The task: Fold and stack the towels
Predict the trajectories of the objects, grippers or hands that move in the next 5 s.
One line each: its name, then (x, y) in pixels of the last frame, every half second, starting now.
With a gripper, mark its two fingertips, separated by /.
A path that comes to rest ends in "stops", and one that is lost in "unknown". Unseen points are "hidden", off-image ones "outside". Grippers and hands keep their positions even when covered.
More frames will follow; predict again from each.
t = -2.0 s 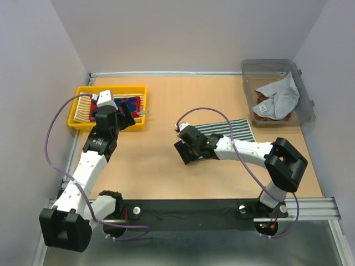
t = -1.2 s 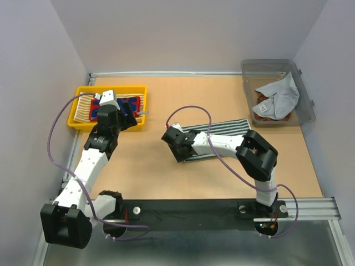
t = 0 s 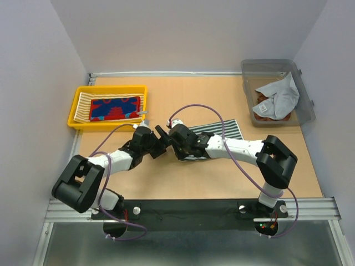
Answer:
green and white striped towel: (210, 140) (208, 141) (202, 136) (177, 116) (147, 104) (131, 97) (125, 98) (120, 101) (117, 104) stops
robot's left gripper: (166, 149)/(176, 140) (174, 147)/(178, 142) (176, 140)/(176, 140) (154, 103)/(155, 103) (123, 87)/(124, 87) (106, 77)/(107, 77) (94, 78)/(95, 78) (92, 82)/(93, 82) (92, 92)/(93, 92) (90, 91)/(91, 92) (87, 91)/(88, 91)
robot's right gripper: (177, 153)/(177, 153) (175, 154)/(175, 154) (171, 155)/(185, 149) (185, 158)/(201, 150) (189, 167)/(204, 158) (183, 165)/(198, 155) (184, 165)/(199, 156) (183, 165)/(198, 155) (184, 167)/(198, 157) stops

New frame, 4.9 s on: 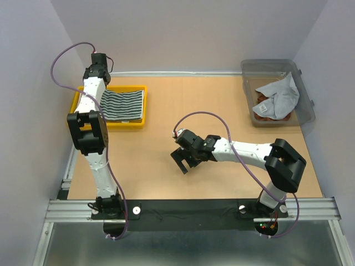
green and white striped towel: (116, 105) (115, 105) (112, 106) (109, 106) stops
grey panda towel: (278, 98) (278, 98) (278, 98) (278, 99) (277, 100) (278, 97) (279, 93) (248, 97) (197, 105) (189, 133) (191, 166)
robot's left gripper: (87, 91)/(88, 91) (86, 94)/(87, 94) (83, 101)/(91, 103) (73, 94)/(90, 95) (95, 95)/(116, 91) (119, 112)/(138, 112) (123, 113)/(141, 113) (124, 112)/(142, 113) (125, 113)/(143, 113) (140, 124)/(157, 125) (148, 148)/(164, 147)
robot's right gripper: (183, 169)/(197, 158) (183, 169)/(197, 158) (183, 170)/(196, 159) (186, 159)/(201, 149) (247, 96)/(266, 100) (273, 104)/(283, 107) (279, 100)/(279, 100) (283, 55)/(283, 55) (217, 56)/(217, 56) (208, 152)/(217, 149) (209, 157)/(220, 155)

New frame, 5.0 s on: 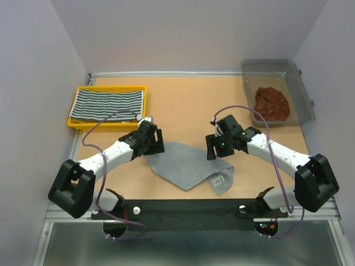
grey panda towel: (191, 166) (192, 162) (196, 154) (199, 148) (199, 147) (199, 146) (197, 147) (201, 147) (211, 145) stops
robot's left gripper: (147, 151)/(162, 149) (151, 149)/(157, 148) (161, 144)/(161, 144) (153, 149)/(163, 146) (157, 146)/(164, 144) (163, 144)/(163, 144) (155, 157)/(164, 154) (163, 154)/(177, 158) (182, 152)/(191, 162) (184, 156)/(191, 166) (192, 162)/(192, 162)
robot's right gripper: (207, 159)/(217, 157) (200, 170)/(209, 166) (202, 140)/(213, 136) (187, 170)/(194, 161) (190, 170)/(195, 164) (193, 160)/(193, 160) (197, 153)/(197, 153) (204, 150)/(204, 150) (210, 141)/(210, 141) stops

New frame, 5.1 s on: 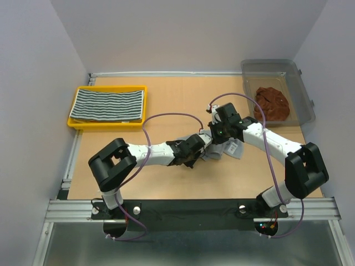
grey panda towel: (210, 145) (212, 144) (208, 143) (207, 143) (207, 143) (207, 143) (207, 143) (205, 141) (203, 136) (190, 80) (199, 95)
robot's left gripper: (192, 161)/(192, 161) (182, 130)/(182, 130) (184, 132)/(184, 132) (180, 132)/(180, 132) (179, 132)/(179, 132) (179, 132)/(179, 132) (179, 132)/(179, 132) (179, 132)/(179, 132) (174, 114)/(174, 114) (169, 50)/(169, 50) (161, 74)/(161, 74)
robot's right gripper: (211, 142)/(211, 142) (212, 133)/(215, 132) (218, 124)/(226, 122) (210, 137)/(218, 132) (212, 134)/(221, 133) (212, 134)/(224, 134) (212, 135)/(217, 135) (211, 132)/(213, 132) (215, 116)/(215, 116) (238, 46)/(238, 46) (251, 60)/(251, 60)

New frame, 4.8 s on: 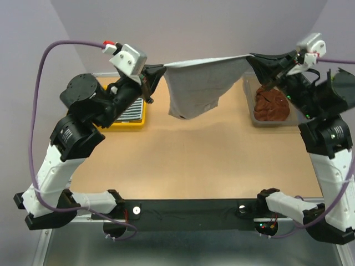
grey panda towel: (201, 85) (196, 115) (189, 123) (187, 125) (187, 130) (187, 135) (190, 136) (193, 136) stops
robot's left gripper: (164, 65)/(164, 65) (166, 70)/(166, 70) (173, 77)/(173, 77) (169, 86)/(169, 86) (164, 100)/(164, 100) (164, 134)/(164, 134) (172, 148)/(172, 148) (170, 131)/(170, 131) (169, 138)/(169, 138) (169, 148)/(169, 148) (170, 149)/(170, 149)
robot's right gripper: (252, 51)/(252, 51) (236, 59)/(236, 59) (219, 85)/(219, 85) (214, 89)/(214, 89) (211, 110)/(211, 110) (210, 138)/(210, 138) (217, 140)/(217, 140) (218, 130)/(218, 130) (218, 132)/(218, 132) (217, 143)/(217, 143) (218, 146)/(218, 146)

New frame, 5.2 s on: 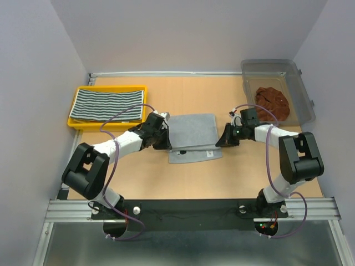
robot's left gripper: (170, 148)/(170, 148) (171, 148)/(171, 148) (163, 156)/(174, 156) (169, 154)/(178, 155) (174, 162)/(182, 162) (176, 162)/(179, 161) (176, 162)/(180, 162) (175, 163)/(181, 163) (178, 162)/(181, 162) (178, 162)/(182, 162) (182, 160)/(186, 160)
robot's right gripper: (218, 145)/(218, 145) (219, 141)/(219, 141) (221, 145)/(227, 146) (218, 141)/(224, 142) (223, 149)/(229, 150) (224, 149)/(229, 151) (224, 153)/(229, 155) stops

